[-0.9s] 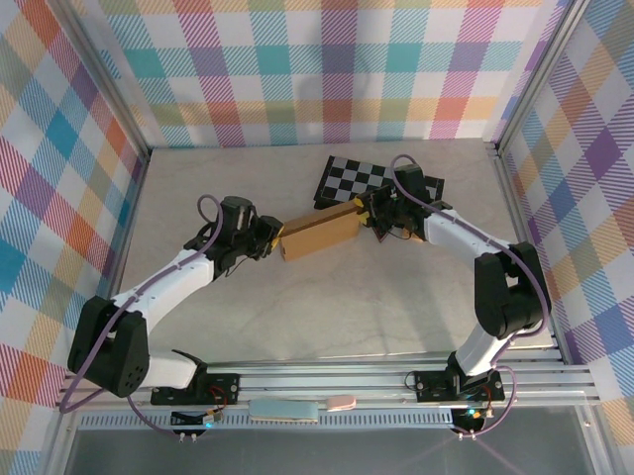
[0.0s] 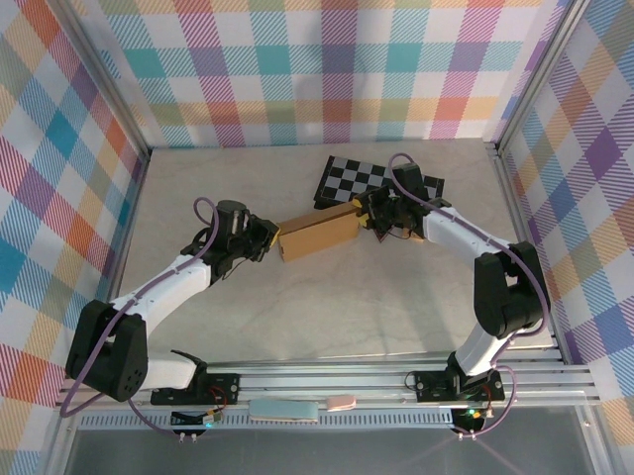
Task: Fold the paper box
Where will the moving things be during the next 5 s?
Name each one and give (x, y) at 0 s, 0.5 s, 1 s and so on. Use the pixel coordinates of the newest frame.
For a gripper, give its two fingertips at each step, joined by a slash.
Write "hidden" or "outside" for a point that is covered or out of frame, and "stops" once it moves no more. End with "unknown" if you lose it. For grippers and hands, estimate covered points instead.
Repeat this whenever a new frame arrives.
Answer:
brown cardboard box: (319, 232) (319, 231) (319, 231) (317, 228) (317, 230) (320, 249) (323, 258) (325, 261) (326, 261) (321, 261) (320, 262)
robot's left gripper: (275, 234)/(276, 231) (275, 233)/(276, 232) (275, 233)/(276, 232) (274, 233)/(275, 232) (274, 234)/(275, 233) (269, 252)/(276, 242) (257, 264)/(267, 252) (259, 265)/(269, 253) (274, 244)/(284, 235) (287, 251)/(296, 244) (287, 251)/(296, 245)
robot's right gripper: (356, 204)/(359, 215) (359, 203)/(363, 215) (360, 211)/(361, 215) (345, 200)/(358, 223) (318, 204)/(330, 225) (335, 236)/(343, 252) (339, 254)/(349, 272) (354, 263)/(368, 283) (360, 250)/(372, 266) (358, 251)/(363, 259) (355, 248)/(363, 260)

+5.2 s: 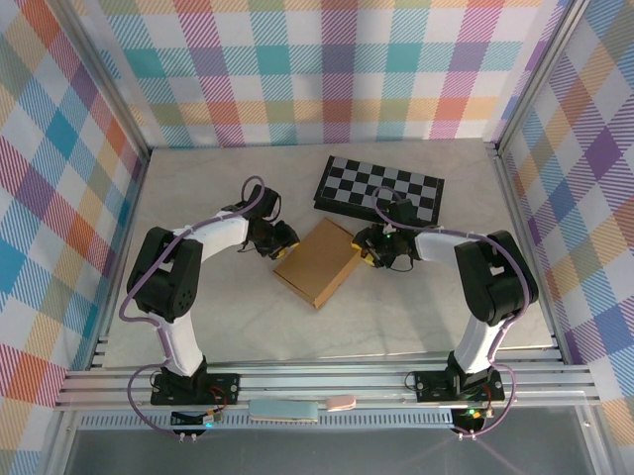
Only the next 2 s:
robot's left gripper: (288, 252)/(296, 245) (285, 252)/(296, 245) (211, 216)/(241, 195) (190, 252)/(225, 244) (195, 243)/(228, 237)
robot's right gripper: (353, 247)/(362, 257) (353, 245)/(366, 258) (438, 200)/(469, 223) (429, 254)/(464, 261) (427, 229)/(459, 233)

